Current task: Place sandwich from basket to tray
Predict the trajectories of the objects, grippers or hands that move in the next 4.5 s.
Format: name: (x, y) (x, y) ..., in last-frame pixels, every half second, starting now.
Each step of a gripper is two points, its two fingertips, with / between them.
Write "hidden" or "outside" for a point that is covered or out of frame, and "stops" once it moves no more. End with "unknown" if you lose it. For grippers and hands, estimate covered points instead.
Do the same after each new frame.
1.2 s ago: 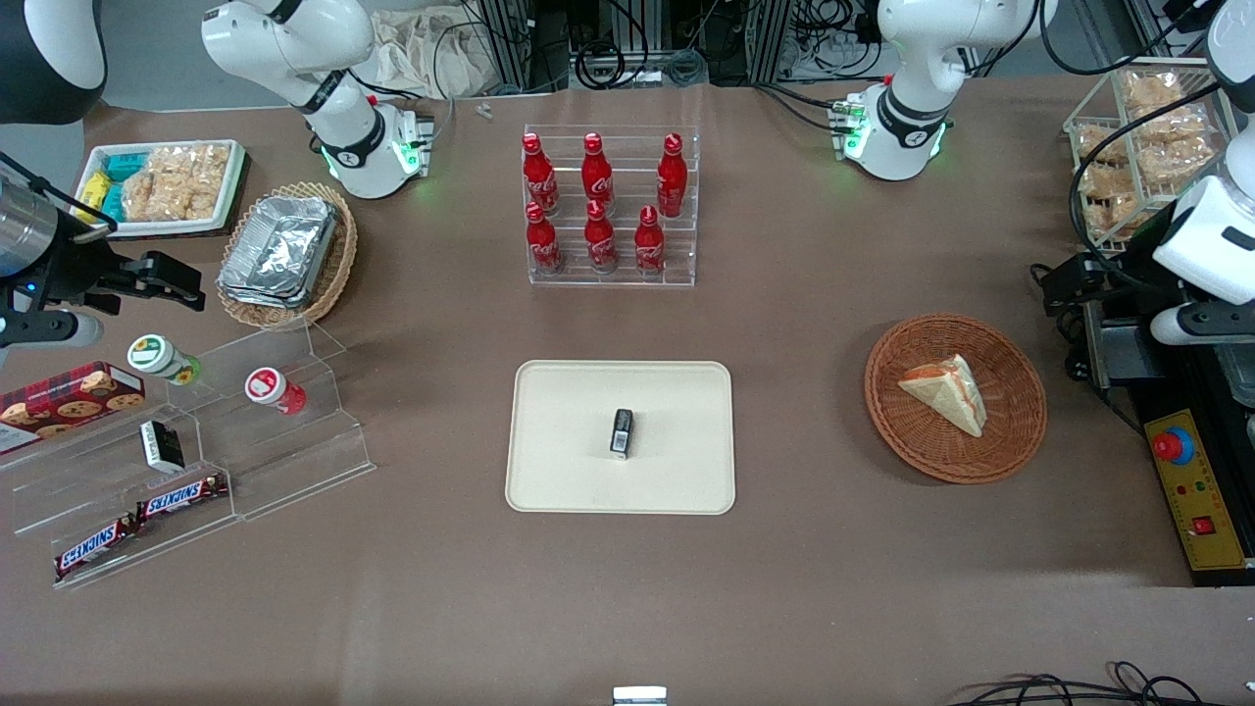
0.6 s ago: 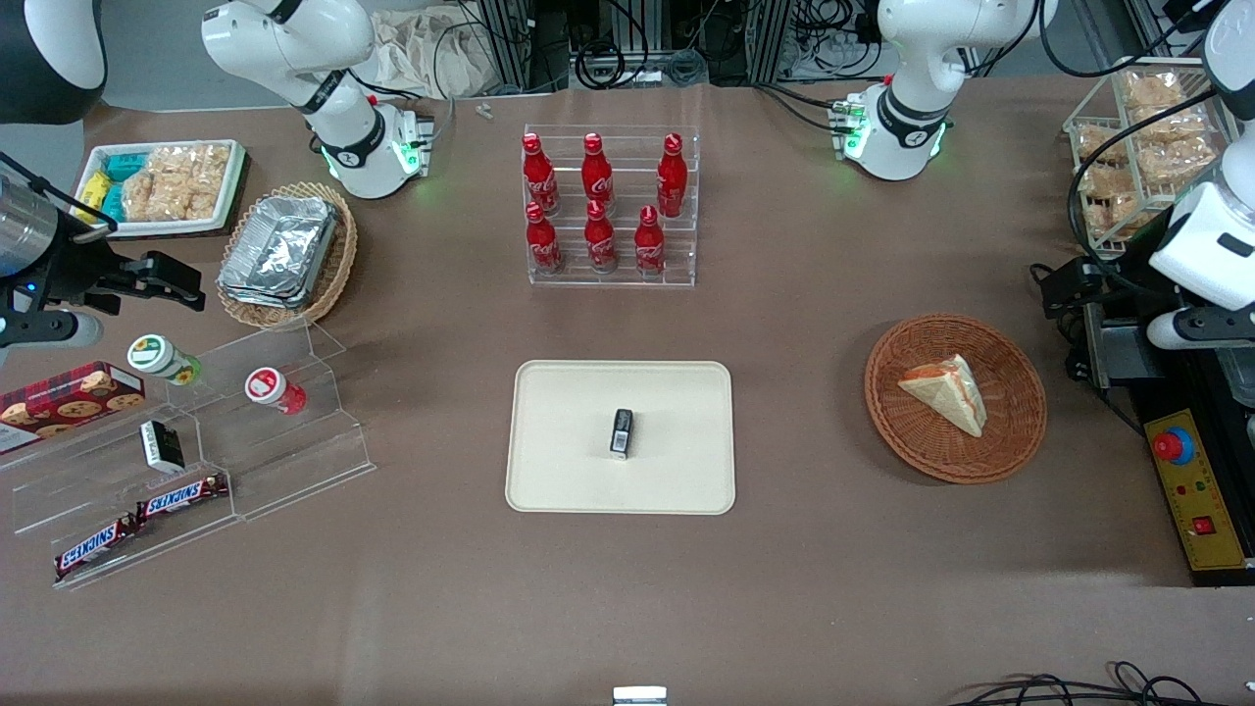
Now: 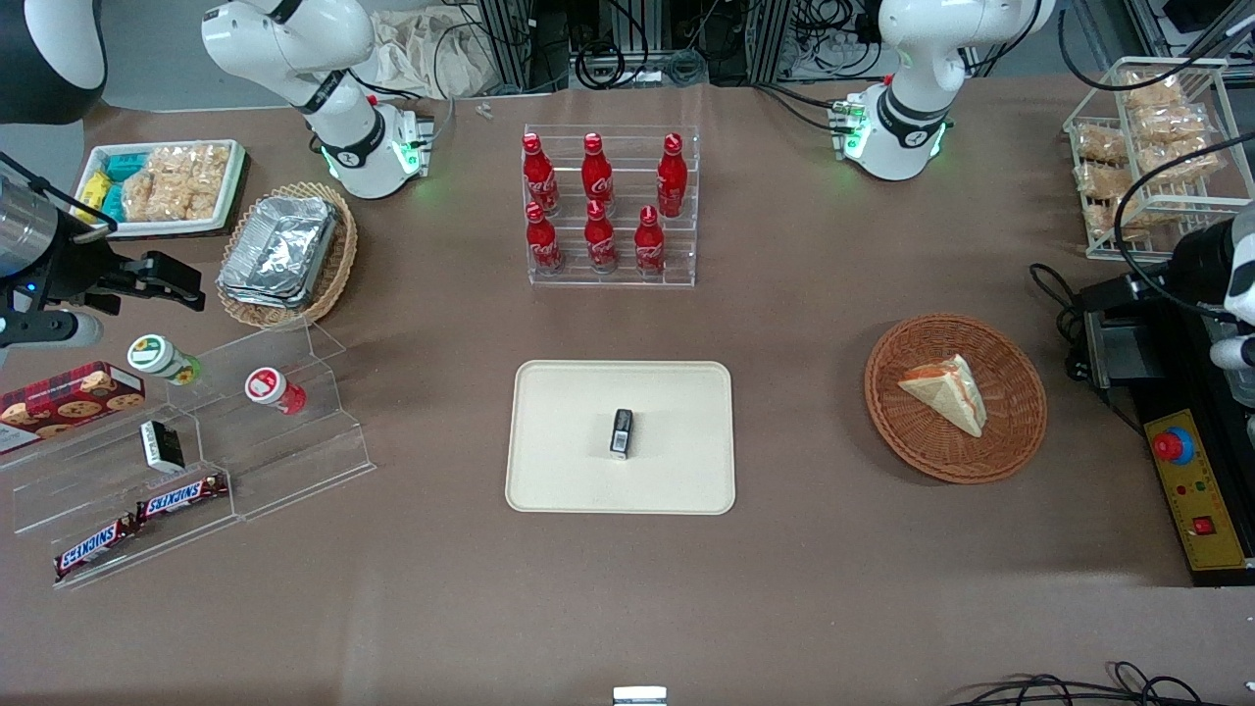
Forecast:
wrapped triangular sandwich: (949, 392) (949, 392) (949, 392) (935, 386) (881, 363) (813, 357) (721, 401) (710, 414) stops
gripper: (1078, 316)/(1144, 297) (1007, 376)/(1051, 341) (952, 410)/(982, 371) (938, 413)/(957, 389) (964, 358)/(977, 348) (799, 353)/(811, 351) (710, 392)/(722, 393) (695, 412)/(725, 417) (738, 423)/(798, 422) (880, 353)/(952, 355)

